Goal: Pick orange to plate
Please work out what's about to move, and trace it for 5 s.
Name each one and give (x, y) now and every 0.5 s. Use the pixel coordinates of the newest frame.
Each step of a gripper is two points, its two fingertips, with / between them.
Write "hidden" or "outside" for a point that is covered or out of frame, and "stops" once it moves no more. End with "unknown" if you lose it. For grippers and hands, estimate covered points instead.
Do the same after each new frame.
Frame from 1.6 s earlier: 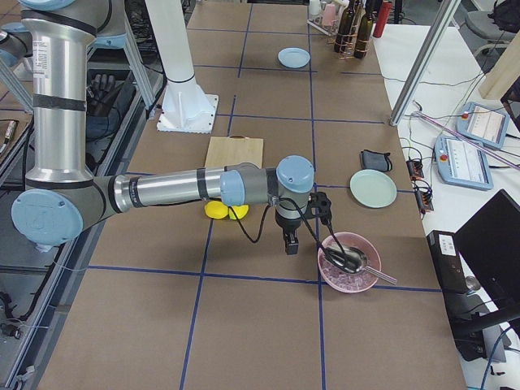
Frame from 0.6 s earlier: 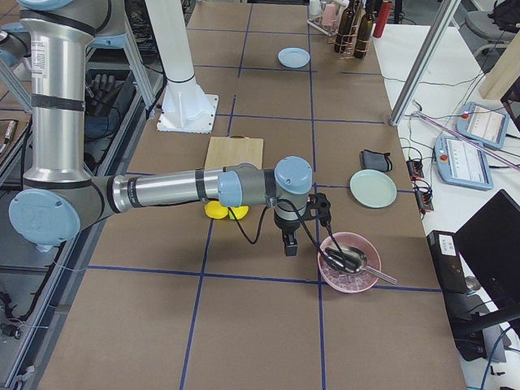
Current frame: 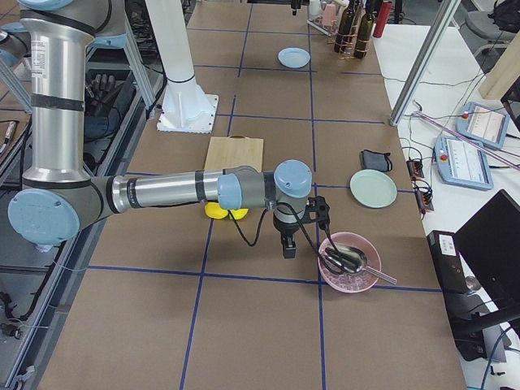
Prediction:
light blue plate: (294, 58) (294, 58) (294, 58) (293, 58) (293, 59) (298, 66) (289, 88) (280, 111) (280, 116) stops
robot's left gripper: (298, 10)/(293, 16) (294, 36)/(292, 42) (292, 46)/(290, 52) (290, 50)/(289, 54) (291, 53)/(290, 53) (297, 58)/(297, 58) (284, 90)/(284, 90) (279, 105)/(279, 105) (280, 106)/(280, 106) (280, 96)/(280, 100) (281, 89)/(282, 93)
robot's right gripper: (282, 227)/(287, 254) (282, 227)/(286, 254) (281, 228)/(285, 255) (281, 228)/(285, 255) (281, 227)/(284, 253) (280, 221)/(284, 248) (279, 217)/(283, 244) (279, 215)/(283, 242) (281, 206)/(284, 231) (286, 184)/(286, 205) (298, 169)/(299, 188)

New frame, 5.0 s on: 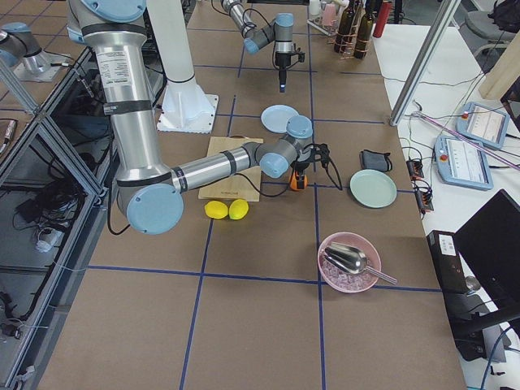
orange fruit: (298, 181) (298, 181) (298, 181) (298, 174) (297, 154) (297, 133) (281, 117) (280, 115) (282, 117) (282, 117) hidden
robot's left gripper: (281, 89)/(282, 93) (281, 88)/(281, 92) (281, 88)/(281, 92) (281, 87)/(281, 91) (286, 64)/(285, 66) (291, 43)/(288, 46) (292, 39)/(288, 42) (292, 39)/(288, 42) (292, 39)/(288, 42) (292, 37)/(288, 41) (294, 25)/(288, 31)
robot's right gripper: (298, 169)/(300, 188) (299, 168)/(300, 186) (294, 173)/(296, 191) (295, 172)/(296, 188) (298, 144)/(298, 158) (284, 114)/(282, 127) (277, 109)/(275, 121) (279, 111)/(278, 122) (280, 111)/(278, 123) (279, 103)/(277, 118) (284, 101)/(282, 118)

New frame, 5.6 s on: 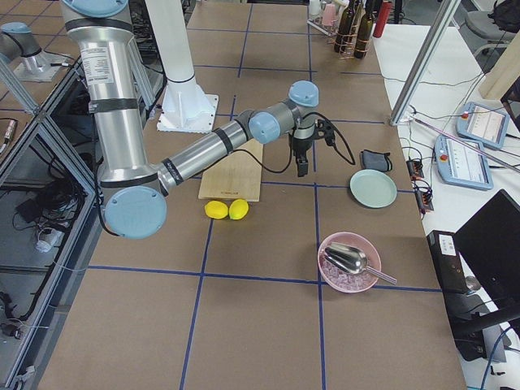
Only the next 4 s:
robot's left gripper: outside/(297, 1) outside outside outside stops
robot's right gripper: (296, 154)/(300, 173) (289, 206)/(298, 230) (285, 227)/(293, 254) (288, 230)/(296, 257) (287, 232)/(294, 259) (286, 230)/(292, 258) (286, 228)/(291, 256) stops

